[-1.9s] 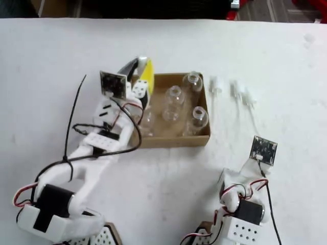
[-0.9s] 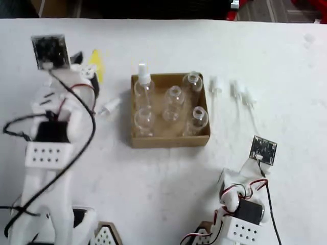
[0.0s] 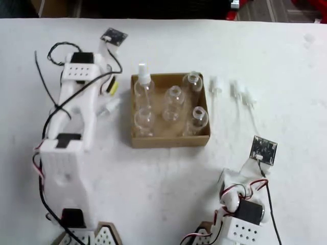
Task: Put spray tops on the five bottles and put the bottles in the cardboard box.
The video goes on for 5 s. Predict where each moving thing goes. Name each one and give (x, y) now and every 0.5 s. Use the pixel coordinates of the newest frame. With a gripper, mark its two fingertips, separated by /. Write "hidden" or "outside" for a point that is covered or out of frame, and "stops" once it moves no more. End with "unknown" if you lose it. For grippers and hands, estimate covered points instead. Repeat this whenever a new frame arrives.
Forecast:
white spray top: (108, 108) (108, 108) (108, 108) hidden hidden hidden hidden hidden hidden (80, 71) (92, 71)
left gripper: (100, 88)/(112, 94) (102, 91)/(114, 96) (104, 94)/(116, 97) (104, 96)/(116, 99) (103, 97)/(115, 100) (103, 99)/(114, 102) (99, 81)/(107, 82) (85, 59)/(94, 60) (90, 59)/(101, 60) (79, 60)/(92, 59) (86, 58)/(100, 57)

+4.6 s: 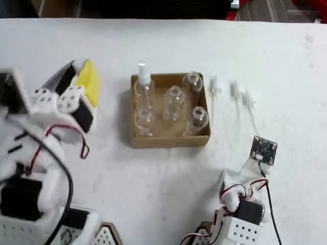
white spray top: (80, 71) (95, 70) (109, 69) (124, 68) (129, 70) (132, 75) (135, 84) (142, 92) (144, 98) (146, 104) (146, 107)
left gripper: (75, 60)/(89, 59) (89, 57)/(103, 56) (102, 54)/(116, 54) (115, 51)/(130, 52) (121, 53)/(135, 55) (124, 59)/(138, 61) (128, 69)/(142, 71) (137, 78)/(150, 80) (141, 85)/(153, 88) (142, 92)/(155, 95) (143, 96)/(155, 99)

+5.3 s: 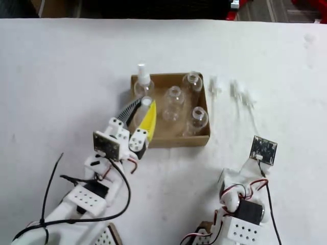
left gripper: (142, 98)/(155, 100) (139, 101)/(171, 113) (131, 93)/(162, 103) (101, 103)/(135, 106) (79, 120)/(109, 116) (76, 126)/(105, 121) (81, 126)/(110, 124) (83, 127)/(112, 126) (85, 128)/(114, 128) stops
right gripper: (232, 176)/(240, 178) (232, 176)/(240, 178) (232, 176)/(240, 178) (232, 176)/(240, 178) (232, 176)/(240, 178) (232, 176)/(240, 178) (237, 160)/(244, 162) (252, 132)/(259, 134) (254, 105)/(263, 106) (236, 85)/(247, 85) (224, 79)/(237, 79)

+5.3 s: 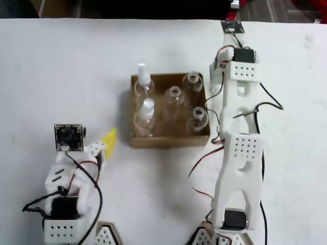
white spray top: (216, 90) (216, 90) hidden hidden hidden hidden hidden hidden hidden hidden (252, 73)
right gripper: (219, 83)/(232, 83) (215, 88)/(228, 88) (220, 93)/(232, 92) (224, 98)/(236, 97) (225, 102)/(236, 100) (226, 106)/(236, 103) (227, 105)/(235, 102) (234, 94)/(242, 92) (244, 80)/(253, 77) (249, 73)/(261, 72) (243, 62)/(259, 62)

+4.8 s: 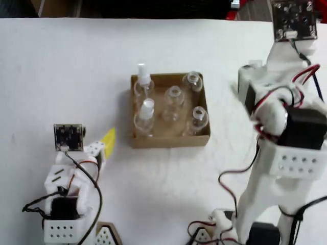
white spray top: (256, 76) (246, 70) (218, 48) (191, 36) (179, 41) (176, 50) (175, 66) (175, 78) (177, 85) (179, 91) (180, 95)
clear plastic bottle: (173, 104) (173, 104) (173, 104) (173, 104) (173, 104) (173, 104) (173, 104) (173, 106) (174, 109) (176, 111) (176, 113)
right gripper: (247, 66)/(264, 66) (236, 56)/(252, 55) (206, 33)/(227, 31) (180, 23)/(198, 19) (168, 27)/(183, 24) (166, 38)/(180, 35) (166, 54)/(179, 52) (167, 67)/(181, 64) (168, 72)/(185, 68) (170, 78)/(190, 72) (181, 86)/(203, 82)

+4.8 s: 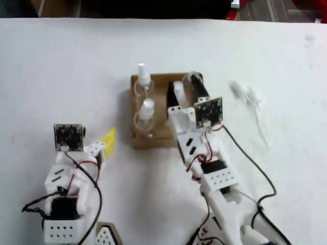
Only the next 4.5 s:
right gripper: (171, 81)/(193, 75) (198, 94)/(220, 93) (224, 108)/(247, 110) (251, 121)/(274, 128) (253, 110)/(281, 110) (253, 91)/(282, 87) (242, 85)/(265, 79) (235, 94)/(253, 85) (236, 100)/(252, 90) (231, 104)/(245, 95)

